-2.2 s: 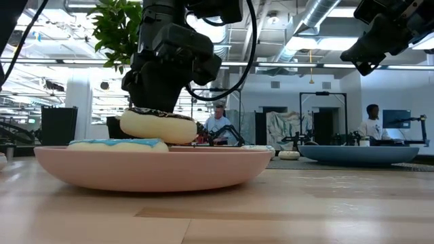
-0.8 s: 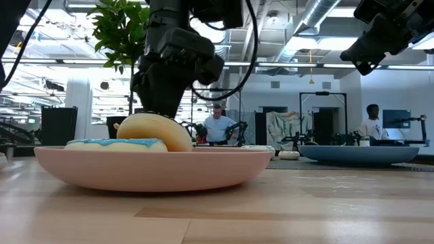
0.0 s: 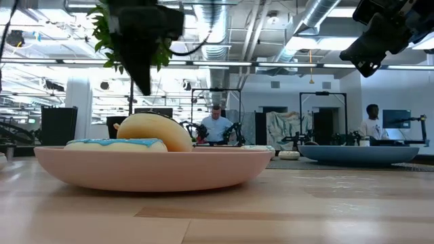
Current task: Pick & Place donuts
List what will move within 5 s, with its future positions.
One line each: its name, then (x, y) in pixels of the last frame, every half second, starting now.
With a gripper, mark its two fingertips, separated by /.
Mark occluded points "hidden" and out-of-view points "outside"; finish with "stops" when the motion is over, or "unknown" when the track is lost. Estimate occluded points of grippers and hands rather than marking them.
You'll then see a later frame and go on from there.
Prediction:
small cream donut: hidden hidden hidden hidden hidden hidden hidden hidden hidden (324, 93) (310, 92)
robot's left gripper: (147, 96)/(148, 96) (116, 64)/(116, 64) (93, 63)/(93, 63) (90, 64)/(90, 64) (88, 66)/(88, 66) (88, 66)/(88, 66) (87, 65)/(87, 65) (87, 65)/(87, 65) (87, 65)/(87, 65) (88, 66)/(88, 66) (92, 65)/(92, 65)
robot's right gripper: (341, 58)/(341, 58) (326, 59)/(326, 59) (259, 47)/(259, 47) (308, 55)/(308, 55) outside outside outside outside outside (350, 111)/(394, 124) (293, 89)/(309, 92)

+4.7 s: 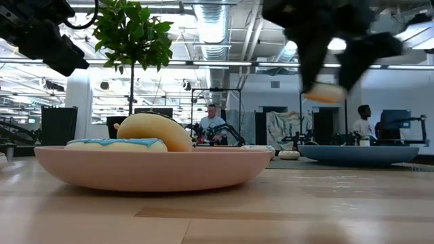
small cream donut: (324, 93) (300, 91) (327, 122) (330, 147) (330, 145) (333, 145) (335, 146) (334, 146) hidden hidden hidden
robot's left gripper: (88, 65)/(88, 65) (94, 65)/(94, 65) (95, 65)/(95, 65) (95, 65)/(95, 65) (95, 65)/(95, 65) (95, 65)/(95, 65) (95, 65)/(95, 65) (94, 66)/(94, 66) (95, 66)/(95, 66) (94, 66)/(94, 66) (96, 62)/(96, 62)
robot's right gripper: (308, 94)/(335, 102) (295, 94)/(307, 95) (321, 124)/(334, 127) (323, 151)/(336, 152) (321, 147)/(335, 148) (324, 147)/(338, 148) (328, 148)/(342, 148) (327, 148)/(341, 147) (326, 148)/(339, 147) (324, 148)/(342, 147) (311, 104)/(332, 115)

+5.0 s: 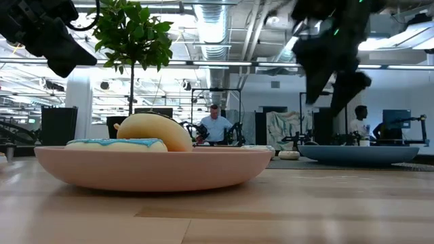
robot's left gripper: (96, 62)/(96, 62) (99, 62)/(98, 62) (99, 86)/(94, 75) (123, 73)/(122, 60) (117, 72)/(117, 60) (39, 106)/(47, 100) (11, 122)/(18, 121) (2, 141)/(13, 140) outside outside outside
robot's right gripper: (311, 104)/(332, 115) (309, 32)/(334, 69) outside/(292, 53) outside/(366, 55) (392, 53)/(395, 85) (418, 70)/(419, 99) outside outside outside stops

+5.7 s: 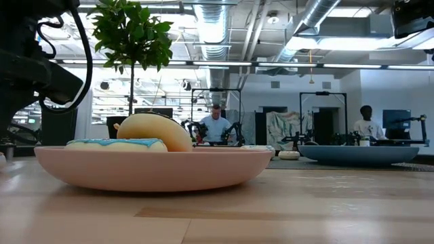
small pale-frosted donut: (0, 161) (1, 153) (52, 128) (186, 83) (272, 106) (296, 121) (308, 129) (318, 136) hidden hidden hidden
robot's left gripper: outside outside (43, 133)/(53, 132) (190, 86)/(199, 76) (277, 108)/(285, 101) (312, 124)/(321, 121) (322, 129)/(331, 127) (315, 136)/(324, 136) (306, 140)/(319, 140) (305, 141)/(319, 140) (292, 112)/(301, 108)
robot's right gripper: outside outside outside outside outside (417, 97)/outside (420, 99)/outside stops

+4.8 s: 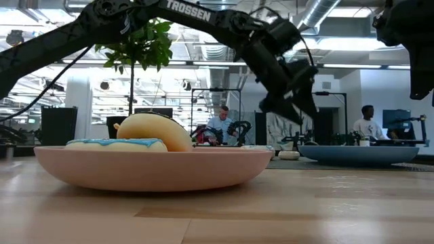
robot's left gripper: (302, 124)/(316, 120) (281, 107)/(282, 107) (294, 118)/(294, 118) (266, 93)/(266, 93) (183, 57)/(183, 57) (158, 59)/(158, 59) stops
robot's right gripper: (422, 100)/outside outside outside outside (392, 96)/(411, 101) (345, 108)/(361, 106) (348, 133)/(354, 130) (348, 155)/(356, 147) (348, 156)/(351, 153) (350, 154)/(351, 154) (339, 128)/(339, 128)

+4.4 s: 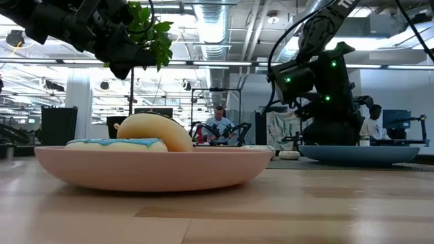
small pale-frosted donut: hidden hidden (336, 121) (329, 125) (325, 135) (325, 140) (327, 140) (334, 141) (335, 143) (336, 146) (336, 148)
robot's right gripper: (350, 155)/(351, 154) (342, 136)/(342, 136) (343, 117)/(344, 117) (322, 110)/(322, 110) (325, 130)/(325, 130) (325, 135)/(326, 135) (326, 134)/(326, 134) (339, 137)/(339, 137) (354, 141)/(354, 141) (355, 142)/(364, 147) (334, 109)/(342, 115)

